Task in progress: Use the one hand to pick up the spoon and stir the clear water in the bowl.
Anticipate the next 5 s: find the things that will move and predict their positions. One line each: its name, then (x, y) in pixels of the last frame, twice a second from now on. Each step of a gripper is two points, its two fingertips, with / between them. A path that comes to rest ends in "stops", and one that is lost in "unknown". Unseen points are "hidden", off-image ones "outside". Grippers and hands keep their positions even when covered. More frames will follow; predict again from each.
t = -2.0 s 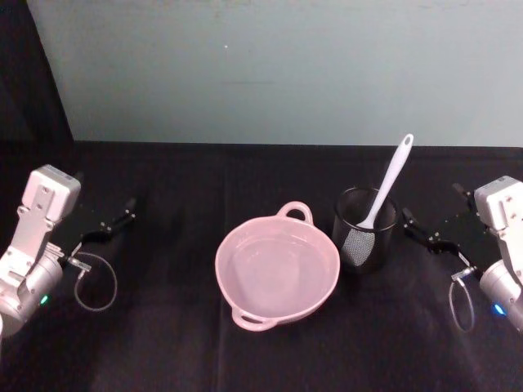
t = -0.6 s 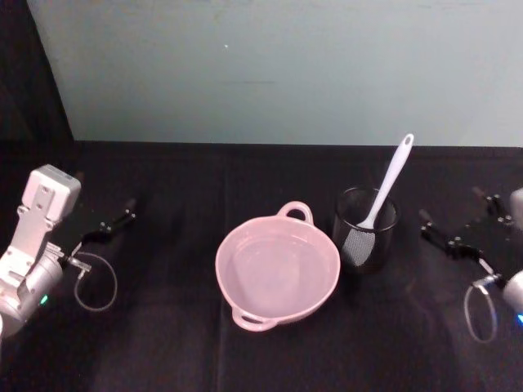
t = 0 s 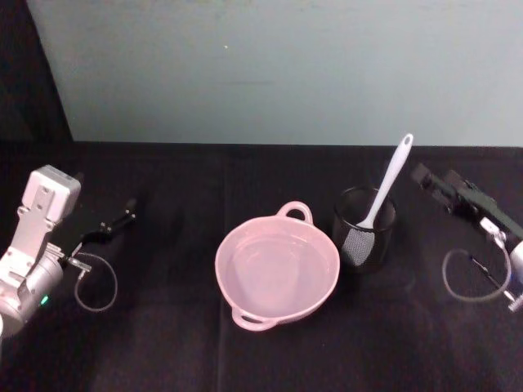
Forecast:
white silicone spatula spoon: (378, 204) (378, 204) (378, 204) (378, 204) (376, 200) (384, 163) (389, 137) (369, 136) (333, 149) (274, 201) (253, 224)
robot's right gripper: (415, 173)/(445, 178) (388, 150)/(405, 166) (385, 151)/(400, 163) (391, 159)/(400, 163) (397, 150)/(400, 151) (395, 119)/(400, 117) (397, 78)/(402, 75) (396, 80)/(401, 77) (352, 94)/(356, 90) (260, 161)/(264, 156) (239, 189)/(242, 184)

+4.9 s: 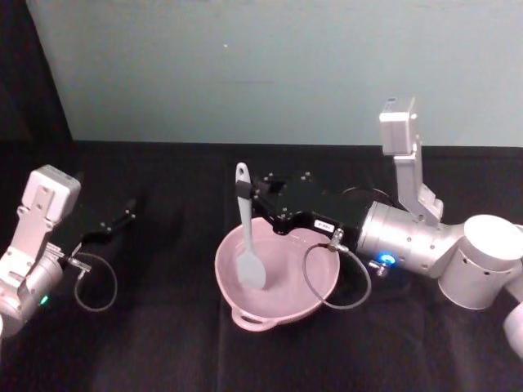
white silicone spatula spoon: (248, 230) (275, 199) (289, 223) (264, 215) (276, 201) (297, 204) (267, 209) (262, 211) (293, 207) (261, 228) (263, 207)
robot's right gripper: (240, 190)/(244, 185) (268, 160)/(272, 155) (283, 185)/(287, 180) (245, 191)/(249, 186) (275, 157)/(279, 152) (294, 170)/(298, 166) (245, 192)/(249, 186) (256, 161)/(260, 156) (295, 159)/(299, 155) (251, 196)/(255, 191) (251, 166)/(254, 161)

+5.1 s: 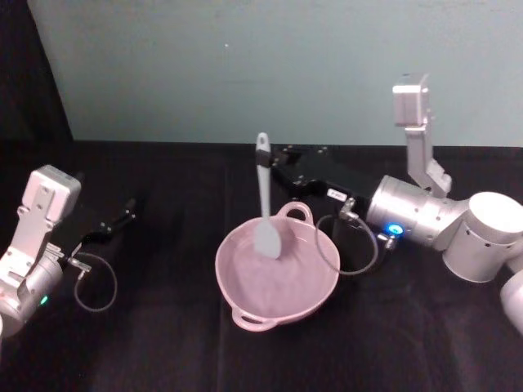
white silicone spatula spoon: (266, 200) (292, 201) (263, 222) (262, 205) (289, 200) (261, 223) (251, 214) (263, 201) (254, 208) (245, 215) (282, 204)
robot's right gripper: (261, 159)/(264, 154) (293, 161)/(297, 157) (248, 186)/(252, 181) (256, 160)/(260, 156) (291, 160)/(295, 156) (244, 194)/(247, 189) (234, 173)/(238, 168) (284, 157)/(288, 153) (268, 184)/(272, 179) (234, 184)/(238, 180) (280, 159)/(284, 155)

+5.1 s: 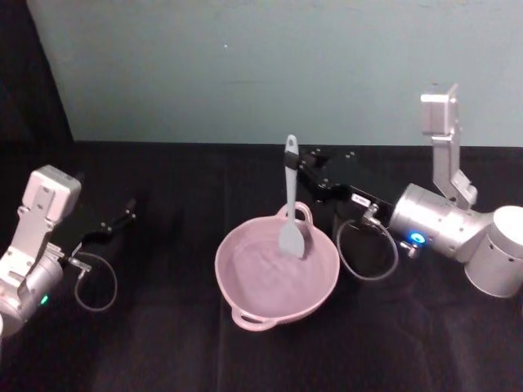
white silicone spatula spoon: (292, 201) (261, 228) (254, 222) (295, 165) (350, 132) (370, 147) (376, 172) (376, 191) (377, 199) (379, 204) (381, 207)
robot's right gripper: (289, 161)/(293, 157) (258, 191)/(262, 186) (246, 185)/(250, 180) (290, 125)/(295, 120) (356, 82)/(361, 78) (382, 100)/(388, 97) (394, 124)/(398, 123) (393, 143)/(397, 143) (394, 151)/(398, 151) (397, 159)/(402, 159) (392, 168)/(408, 170)

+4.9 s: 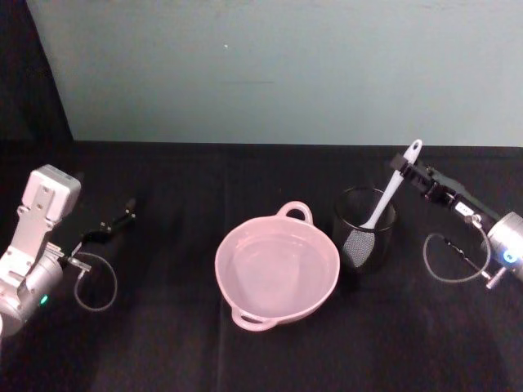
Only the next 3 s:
robot's right gripper: (395, 163)/(409, 165) (407, 175)/(431, 177) (430, 201)/(464, 192) (433, 216)/(473, 195) (423, 201)/(463, 173) (421, 214)/(460, 187) (421, 216)/(460, 189)

